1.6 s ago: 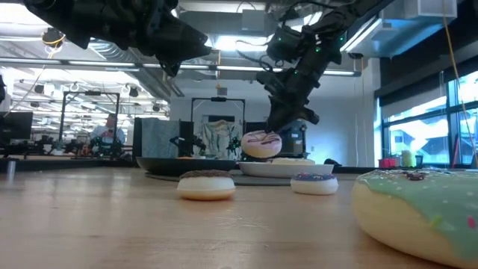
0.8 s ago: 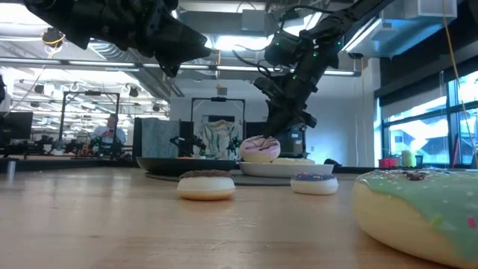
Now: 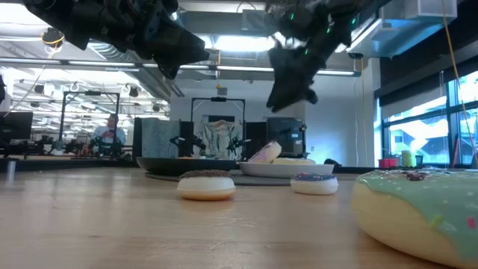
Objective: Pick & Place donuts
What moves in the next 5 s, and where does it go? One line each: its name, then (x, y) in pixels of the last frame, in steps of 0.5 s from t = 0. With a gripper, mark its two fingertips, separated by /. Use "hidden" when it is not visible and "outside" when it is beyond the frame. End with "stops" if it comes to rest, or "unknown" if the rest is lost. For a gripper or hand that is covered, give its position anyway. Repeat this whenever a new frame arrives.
large green frosted donut: (427, 217) (427, 217) (427, 217) (429, 219) (388, 175) (348, 130) (314, 98) (315, 133) (314, 146) (315, 144) (314, 149)
robot's left gripper: (208, 56)/(205, 48) (208, 57)/(205, 48) (208, 56)/(205, 48) (208, 56)/(205, 48) (209, 56)/(205, 48) (208, 57)/(204, 49) (207, 59)/(204, 51) (207, 61)/(202, 55) (207, 62)/(204, 57) (208, 72)/(206, 68) (208, 72)/(206, 68)
robot's right gripper: (266, 107)/(270, 112) (291, 45)/(282, 55) (386, 76)/(351, 95) (434, 202)/(371, 204) (435, 205)/(387, 208) (416, 149)/(412, 151) (309, 79)/(308, 79) (309, 121)/(308, 121) (306, 139)/(305, 139) (308, 132)/(307, 132) (309, 134)/(303, 132)

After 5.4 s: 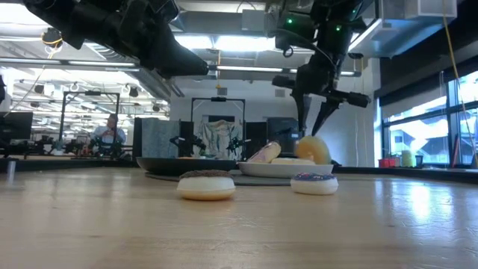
small chocolate frosted donut: (206, 185) (206, 185) (206, 185) (206, 185) (206, 185) (206, 185) (206, 185) (206, 185) (205, 185) (196, 184) (197, 157)
robot's left gripper: (208, 72)/(206, 68) (208, 72)/(206, 68) (208, 72)/(206, 68) (205, 66)/(202, 58) (205, 66)/(202, 58) (202, 72)/(192, 57) (203, 78)/(193, 61) (224, 138)/(214, 127) (213, 179)/(203, 179) (204, 184)/(193, 182) (199, 176)/(196, 175)
robot's right gripper: (312, 136)/(301, 132) (304, 136)/(294, 132) (279, 113)/(273, 109) (301, 84)/(291, 91) (293, 128)/(288, 130) (289, 127)/(285, 127) (310, 109)/(302, 114) (319, 82)/(312, 87) (325, 96)/(317, 100) (326, 97)/(317, 100) (327, 100)/(318, 103)

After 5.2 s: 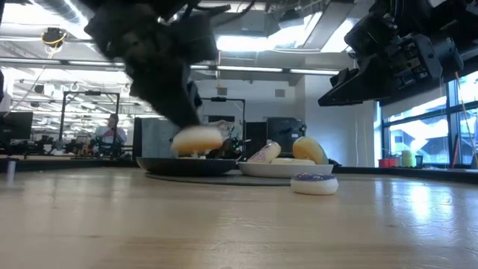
robot's left gripper: (199, 139)/(199, 138) (195, 130)/(195, 130) (187, 162)/(187, 162) (186, 160)/(189, 160) (185, 145)/(190, 145) (146, 80)/(140, 69) (12, 65)/outside outside outside outside outside
robot's right gripper: (328, 101)/(319, 104) (325, 102)/(317, 105) (324, 104)/(317, 107) (325, 105)/(318, 108) (326, 108)/(319, 110) (329, 113)/(322, 115) stops

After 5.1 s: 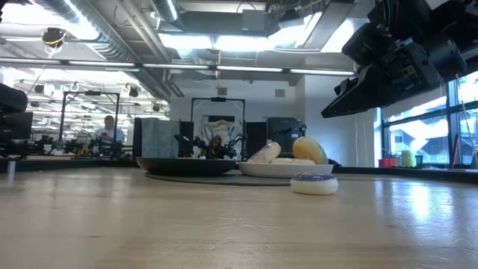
small reddish-brown frosted donut: hidden hidden (188, 125) (207, 142) (205, 154) (206, 155) hidden hidden hidden hidden hidden
robot's left gripper: outside outside (189, 121)/(189, 121) (205, 140)/(205, 140) (201, 154)/(202, 154) (203, 153)/(204, 153) (198, 154)/(203, 153) (257, 107)/(260, 102) (301, 143)/(311, 138) (299, 164)/(309, 161) (299, 180)/(308, 179)

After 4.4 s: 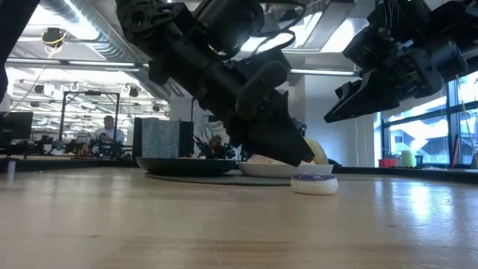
small blue frosted donut: (314, 184) (313, 184) (298, 174) (260, 148) (222, 123) (209, 126) (203, 135) (197, 144) (194, 150) stops
robot's left gripper: (298, 164)/(309, 161) (299, 180)/(309, 179) (301, 180)/(305, 179) (303, 174)/(303, 174) (220, 116)/(221, 116) (196, 135)/(197, 135) (192, 143)/(193, 143) (194, 141)/(195, 141) (191, 150)/(192, 150) stops

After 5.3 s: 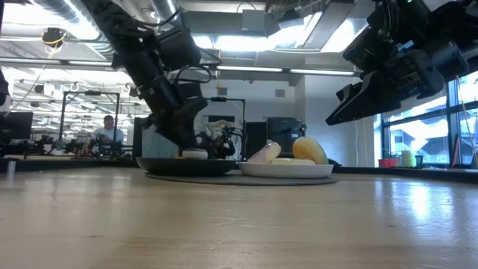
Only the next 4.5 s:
robot's left gripper: (190, 150)/(195, 150) (172, 133)/(177, 133) (164, 87)/(165, 83) (140, 66)/(135, 58) (126, 60)/(122, 52) (121, 70)/(118, 64) (124, 70)/(121, 63) (125, 75)/(123, 69) stops
robot's right gripper: (335, 121)/(327, 123) (335, 121)/(327, 124) (357, 108)/(348, 115) (377, 71)/(367, 79) (384, 60)/(374, 69) (390, 64)/(380, 73) (389, 62)/(379, 70) (383, 71)/(375, 78) stops

